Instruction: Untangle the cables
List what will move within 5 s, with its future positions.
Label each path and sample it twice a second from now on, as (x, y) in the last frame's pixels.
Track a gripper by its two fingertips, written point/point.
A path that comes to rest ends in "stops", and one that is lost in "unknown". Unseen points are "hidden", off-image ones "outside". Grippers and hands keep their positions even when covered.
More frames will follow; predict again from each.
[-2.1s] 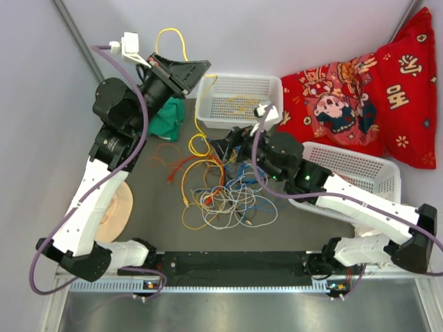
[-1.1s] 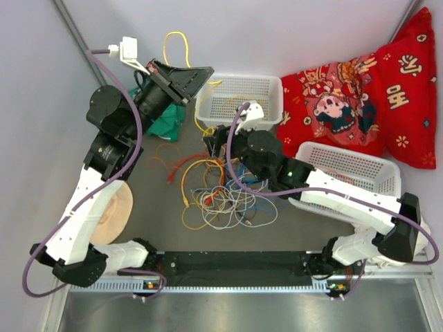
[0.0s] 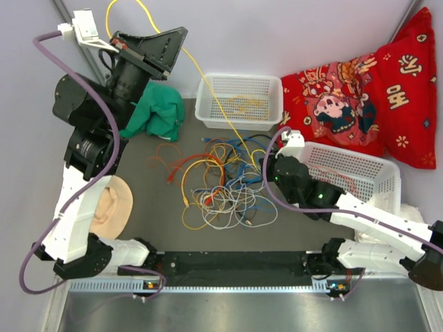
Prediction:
thin yellow cable: (201, 80) (205, 80) (208, 89) (206, 91) (201, 88) (223, 90) (214, 68) (223, 69) (221, 90) (220, 109) (219, 109)
robot's left gripper: (182, 28)/(182, 28) (186, 25)/(186, 25) (168, 10)/(168, 10) (179, 8)/(179, 8) (211, 38)/(211, 38) (226, 58)/(226, 58) (228, 33)/(228, 33) (214, 28)/(214, 28) (231, 69)/(231, 69) (226, 79)/(241, 74) (220, 63)/(241, 60)
robot's right gripper: (261, 159)/(261, 159) (271, 159)/(273, 159) (276, 167)/(285, 168) (276, 166)/(295, 169) (281, 137)/(301, 132) (254, 133)/(272, 125) (281, 137)/(302, 132) (271, 145)/(293, 140) (267, 149)/(290, 145) (268, 150)/(291, 146) (275, 157)/(297, 157)

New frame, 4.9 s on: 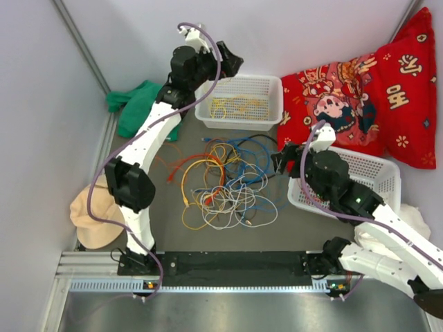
thick yellow ethernet cable: (201, 177) (201, 177) (201, 177) (201, 177) (201, 177) (201, 177) (201, 177) (201, 177) (203, 175) (215, 171) (228, 166)
thick red ethernet cable: (201, 174) (201, 174) (201, 174) (201, 174) (201, 174) (201, 174) (201, 174) (201, 174) (201, 173) (209, 170) (220, 172)
thin yellow cable: (202, 209) (202, 209) (202, 209) (202, 209) (202, 209) (202, 209) (202, 209) (202, 209) (202, 208) (209, 203) (212, 203)
thin orange cable: (168, 157) (168, 157) (168, 157) (168, 157) (168, 157) (168, 157) (168, 157) (168, 157) (169, 157) (183, 158) (202, 164)
robot's left gripper: (219, 62)/(240, 59) (221, 96)/(237, 87) (227, 97)/(235, 80) (216, 95)/(230, 81) (217, 105)/(238, 103) (191, 117)/(215, 115) (186, 179)/(209, 181) (184, 173)/(206, 172) (187, 164)/(205, 162) (201, 170)/(201, 170) (209, 153)/(209, 153)
robot's right gripper: (273, 154)/(295, 154) (271, 159)/(293, 158) (265, 157)/(287, 155) (262, 157)/(284, 155) (260, 158)/(281, 156) (263, 160)/(284, 159) (274, 176)/(293, 176) (276, 184)/(295, 184) (275, 183)/(294, 184) (275, 183)/(295, 184) (277, 159)/(296, 159)

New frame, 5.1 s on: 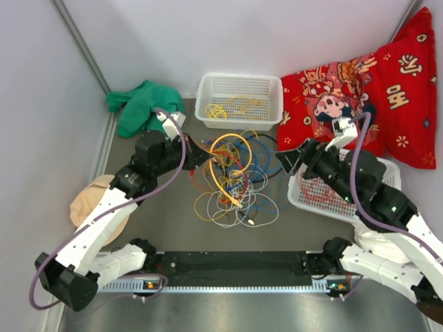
thick yellow ethernet cable: (230, 165) (233, 170) (235, 156) (235, 119) (236, 105) (244, 87) (252, 105) stops
thin yellow cable: (230, 156) (228, 162) (226, 165) (221, 168) (219, 168) (219, 168) (219, 168) (219, 168) (217, 168) (213, 167) (213, 174)
robot's left gripper: (212, 155)/(212, 155) (218, 159)/(218, 159) (218, 161)/(218, 161) (192, 165)/(212, 164) (182, 175)/(204, 171) (183, 188)/(204, 184) (184, 195)/(204, 190) (183, 195)/(203, 190) (183, 202)/(201, 196) (182, 204)/(200, 197) (184, 176)/(198, 171)
robot's right gripper: (276, 153)/(294, 152) (255, 153)/(269, 149) (251, 154)/(251, 154) (264, 108)/(264, 108) (255, 105)/(255, 105) (260, 78)/(260, 78) (246, 93)/(269, 95) (239, 158)/(254, 156) (230, 181)/(243, 179) (234, 172)/(234, 172) (243, 185)/(243, 185)

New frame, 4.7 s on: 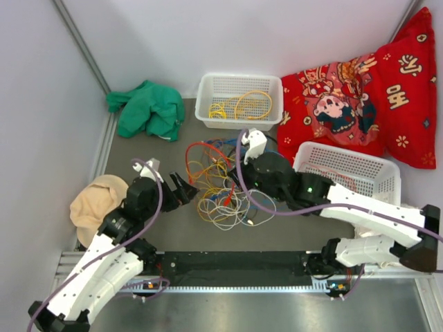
thick red ethernet cable: (213, 168) (221, 182) (224, 187) (217, 177) (211, 167) (208, 162) (208, 163) (228, 144) (247, 147) (247, 160) (245, 166)
thin yellow cable: (211, 172) (214, 176) (215, 177) (215, 170) (215, 164) (214, 160) (214, 159) (218, 154) (223, 154) stops
thin orange cable: (211, 160) (211, 160) (211, 161) (208, 163) (206, 165) (205, 166) (203, 167) (202, 169) (201, 171) (199, 173) (196, 175)
robot's left gripper: (181, 196)/(198, 189) (194, 167)/(205, 161) (211, 174)/(218, 165) (221, 164)/(221, 164) (221, 162)/(221, 162) (220, 173)/(220, 173) (220, 178)/(220, 178) (209, 169)/(220, 177) (197, 164)/(215, 166) (203, 150)/(219, 161) (214, 137)/(229, 148)
robot's right gripper: (230, 172)/(230, 172) (244, 192)/(244, 192) (244, 191)/(244, 191) (236, 200)/(236, 200) (237, 191)/(256, 180) (233, 168)/(248, 163) (204, 165)/(214, 161) (219, 154)/(219, 154) (252, 156)/(252, 156) (248, 165)/(248, 165) (244, 170)/(244, 170)

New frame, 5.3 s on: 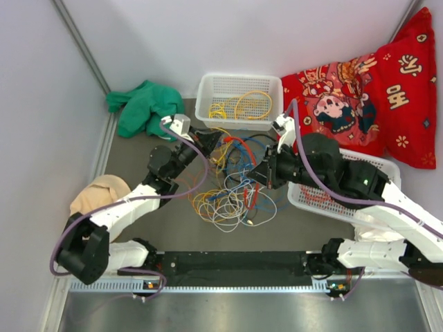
thick red ethernet cable: (246, 170) (278, 163) (329, 173) (331, 193) (328, 193) (325, 190) stops
thin yellow cable: (219, 153) (213, 145) (206, 166) (205, 172) (206, 169) (215, 148) (226, 125) (223, 125) (220, 133) (218, 141) (216, 144)
robot's left gripper: (223, 129)/(223, 129) (207, 117)/(207, 117) (202, 151)/(202, 151) (201, 158)/(201, 158) (202, 160)/(202, 160) (213, 120)/(213, 120) (231, 87)/(231, 87) (232, 84)/(232, 84) (233, 93)/(233, 93) (226, 102)/(226, 102) (221, 104)/(221, 104)
robot's right gripper: (248, 174)/(248, 174) (278, 162)/(278, 162) (333, 140)/(333, 140) (337, 168)/(337, 168) (327, 171)/(348, 183) (302, 147)/(321, 154) (261, 148)/(278, 145) (244, 137)/(258, 131) (243, 122)/(254, 117) (238, 121)/(246, 126) (238, 125)/(236, 136)

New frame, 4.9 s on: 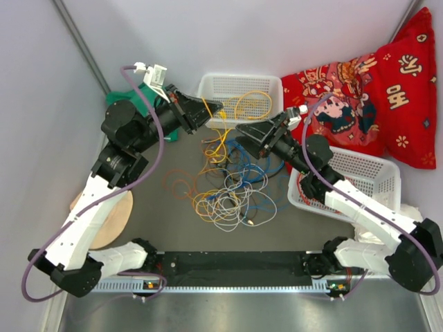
thin yellow cable: (216, 144) (216, 145) (215, 146) (215, 145) (215, 143) (219, 136) (225, 126) (242, 118) (249, 118) (234, 135) (228, 125)
robot's left gripper: (221, 103)/(221, 103) (222, 108)/(222, 108) (220, 108)/(220, 108) (218, 105)/(218, 105) (220, 106)/(220, 106) (218, 110)/(218, 110) (192, 98)/(192, 98) (154, 101)/(154, 101) (157, 108)/(157, 108) (181, 108)/(181, 108) (207, 79)/(207, 79)
robot's right gripper: (238, 127)/(237, 138) (236, 120)/(229, 131) (235, 125)/(233, 133) (236, 130)/(234, 137) (228, 119)/(224, 129) (224, 116)/(224, 116) (276, 113)/(276, 113) (339, 108)/(339, 108) (353, 113)/(353, 113) (309, 105)/(316, 108) (294, 109)/(305, 114)

